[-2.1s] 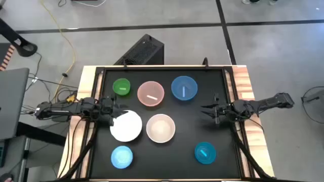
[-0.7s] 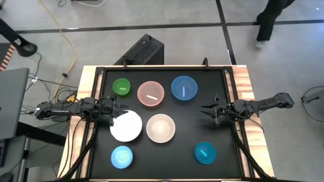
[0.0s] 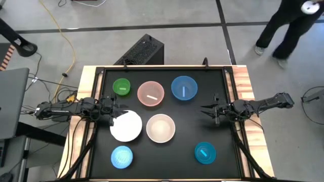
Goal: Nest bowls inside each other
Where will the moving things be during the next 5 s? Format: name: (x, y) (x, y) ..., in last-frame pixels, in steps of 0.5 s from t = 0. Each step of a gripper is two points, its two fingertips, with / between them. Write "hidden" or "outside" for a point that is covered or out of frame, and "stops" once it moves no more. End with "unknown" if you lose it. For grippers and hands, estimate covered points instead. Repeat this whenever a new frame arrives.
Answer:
translucent pink bowl: (151, 94) (151, 94) (151, 94) (151, 94) (151, 94) (151, 94) (151, 93) (149, 92) (145, 96) (136, 110) (128, 124)
left gripper: (129, 107)/(129, 112) (129, 107)/(129, 112) (129, 106)/(129, 112) (129, 106)/(129, 111) (127, 104)/(128, 109) (121, 96)/(123, 100) (115, 88)/(119, 92) (114, 87)/(118, 91) stops
right gripper: (200, 111)/(200, 106) (202, 110)/(202, 105) (189, 104)/(188, 98) (176, 98)/(173, 92) (165, 93)/(161, 86) (161, 91)/(159, 85) (158, 90)/(158, 84) (156, 88)/(156, 85) (151, 91)/(150, 89) (141, 102)/(140, 100) (131, 113)/(129, 111)

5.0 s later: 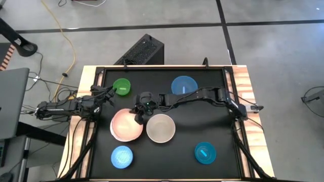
left gripper: (113, 86)/(117, 89) (113, 86)/(117, 89) (113, 86)/(117, 89) (113, 86)/(117, 89) (113, 86)/(117, 89) (113, 86)/(117, 89) (121, 96)/(123, 101) (124, 103)/(125, 108) (126, 106)/(125, 111) (126, 107)/(125, 111) (124, 103)/(125, 107)
right gripper: (131, 113)/(129, 111) (130, 113)/(129, 112) (131, 115)/(129, 113) (132, 115)/(129, 112) (134, 115)/(129, 111) (135, 115)/(130, 110) (136, 114)/(129, 108) (142, 110)/(134, 103) (145, 106)/(138, 100) (146, 104)/(139, 99) (157, 99)/(149, 94)

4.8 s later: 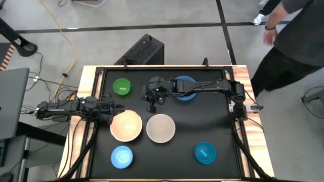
large translucent blue bowl: (184, 88) (184, 88) (184, 88) (184, 88) (169, 92) (154, 96) (133, 126) (126, 129) (127, 127) (125, 125) (125, 125)
left gripper: (125, 106)/(125, 111) (123, 97)/(126, 101) (113, 86)/(117, 89) stops
right gripper: (146, 104)/(139, 99) (172, 92)/(166, 86) (191, 86)/(186, 80) (191, 85)/(191, 82) (177, 86)/(176, 83) (163, 86)/(161, 84) (135, 112)/(134, 111) (128, 116)/(127, 114) (130, 114)/(128, 113) (130, 115)/(129, 113) (133, 115)/(129, 112)

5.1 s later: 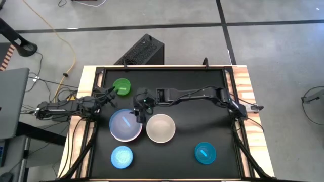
left gripper: (115, 86)/(119, 90) (122, 94)/(125, 98) (125, 102)/(126, 107) (127, 104)/(127, 109) (129, 104)/(129, 109) (130, 104)/(130, 109) (130, 104)/(130, 109) (129, 104)/(129, 109) (129, 105)/(129, 110) (129, 109)/(129, 115) (129, 114)/(129, 119)
right gripper: (133, 115)/(129, 112) (135, 116)/(127, 111) (140, 112)/(133, 107) (141, 117)/(134, 112) (141, 124)/(135, 119) (141, 130)/(136, 126) (138, 134)/(134, 129) (135, 138)/(131, 132) (139, 138)/(136, 132) (151, 134)/(149, 127) (164, 129)/(163, 122)

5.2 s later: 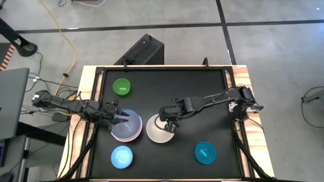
beige bowl: (160, 128) (160, 128) (160, 128) (160, 128) (162, 130) (160, 130) (151, 128) (133, 120) (124, 124) stops
left gripper: (130, 115)/(129, 120) (130, 115)/(129, 120) (130, 112)/(129, 118) (126, 101)/(128, 106) (117, 89)/(120, 93) (117, 89)/(120, 93) (116, 88)/(119, 92) (114, 87)/(118, 90) stops
right gripper: (169, 127)/(168, 120) (170, 127)/(170, 119) (169, 123)/(170, 116) (169, 121)/(170, 117) (168, 121)/(169, 119) (166, 120)/(166, 118) (156, 115)/(156, 113) (136, 106)/(135, 104) (128, 110)/(126, 108) (130, 110)/(128, 106) (129, 105)/(128, 98)

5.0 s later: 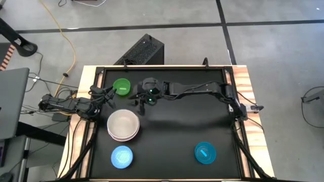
small light blue bowl: (122, 157) (122, 157) (122, 157) (122, 157) (122, 157) (122, 157) (122, 157) (123, 158) (125, 156) (124, 137) (118, 115)
left gripper: (113, 86)/(117, 89) (117, 89)/(120, 92) (121, 91)/(122, 95) (123, 115)/(123, 121) (125, 145)/(124, 152) (121, 157)/(117, 164) (118, 160)/(115, 165) (118, 163)/(115, 166) (119, 162)/(117, 164) (121, 145)/(119, 147) (119, 124)/(117, 126)
right gripper: (129, 105)/(128, 98) (141, 113)/(138, 107) (152, 121)/(148, 115) (156, 128)/(152, 122) (158, 135)/(154, 128) (159, 140)/(157, 134) (157, 139)/(155, 132) (158, 139)/(155, 132) (160, 141)/(157, 134) (166, 145)/(164, 138) (166, 145)/(164, 138)

